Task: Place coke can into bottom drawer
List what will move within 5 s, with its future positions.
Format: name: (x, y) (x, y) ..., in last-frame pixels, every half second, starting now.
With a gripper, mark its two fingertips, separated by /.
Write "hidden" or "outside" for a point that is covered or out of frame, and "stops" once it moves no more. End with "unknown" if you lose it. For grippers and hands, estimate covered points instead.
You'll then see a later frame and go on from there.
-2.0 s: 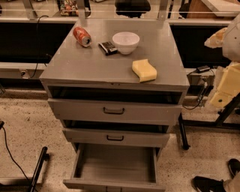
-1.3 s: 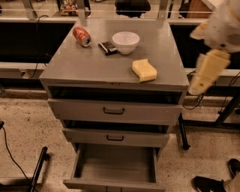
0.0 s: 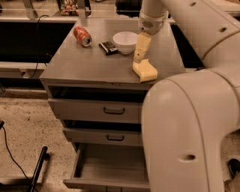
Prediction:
robot gripper with yellow fingers: (137, 62)/(142, 31) (136, 60)/(142, 30) (128, 51)/(134, 24) (111, 36)/(119, 14) (91, 29)/(100, 9) (76, 31)/(85, 13) (67, 36)/(78, 18) (67, 40)/(77, 22) (64, 42)/(76, 23) (67, 43)/(78, 26) (73, 44)/(83, 29)

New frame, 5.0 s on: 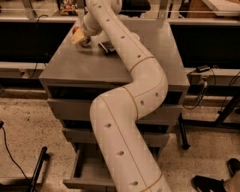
red coke can: (82, 36) (80, 33) (78, 30) (77, 26) (80, 21) (81, 28) (77, 30) (67, 34) (64, 35) (61, 36) (64, 36)
robot gripper with yellow fingers: (73, 44)/(83, 29) (74, 40)/(81, 26) (75, 36)/(80, 24) (78, 31)/(80, 20) (83, 27)/(84, 14) (88, 33)/(88, 19) (84, 36)/(85, 21) (73, 39)/(75, 24) (70, 41)/(71, 25) (67, 42)/(68, 27) (69, 42)/(71, 27)

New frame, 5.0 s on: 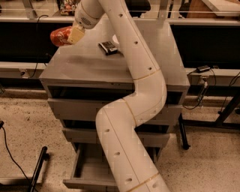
red coke can: (64, 36) (61, 38) (60, 39) (58, 44) (54, 48) (52, 54) (53, 60) (58, 67) (66, 80) (76, 98) (83, 115)
robot gripper with yellow fingers: (69, 42)/(71, 27) (66, 45)/(67, 29) (64, 47)/(66, 31) (62, 51)/(64, 36) (58, 55)/(60, 39) (57, 60)/(58, 44) (57, 68)/(59, 51) (63, 75)/(65, 58) (72, 88)/(74, 71) (82, 106)/(83, 90) (88, 123)/(89, 107)

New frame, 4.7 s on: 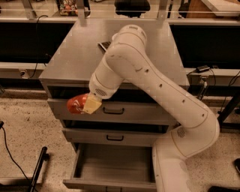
red coke can: (80, 104) (85, 121) (83, 126) (81, 129) (86, 143) (97, 156) (103, 158) (108, 158) (113, 158) (118, 158) (120, 159)
robot gripper with yellow fingers: (85, 112)/(87, 96) (89, 128)/(91, 113) (87, 133)/(89, 117) (85, 137)/(87, 122) (89, 150)/(90, 136) (99, 165)/(101, 150) (104, 167)/(107, 153) (108, 166)/(111, 152) (113, 166)/(116, 153) (119, 167)/(121, 154) (120, 167)/(123, 154)

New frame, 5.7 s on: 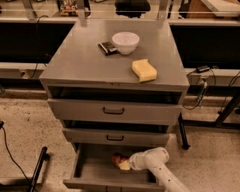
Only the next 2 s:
red coke can: (120, 160) (120, 161) (121, 162) (120, 165) (121, 172)
robot gripper with yellow fingers: (120, 167)/(123, 155) (121, 168)/(123, 156) (121, 169)/(124, 157) (119, 170)/(122, 159) (114, 173)/(120, 162)

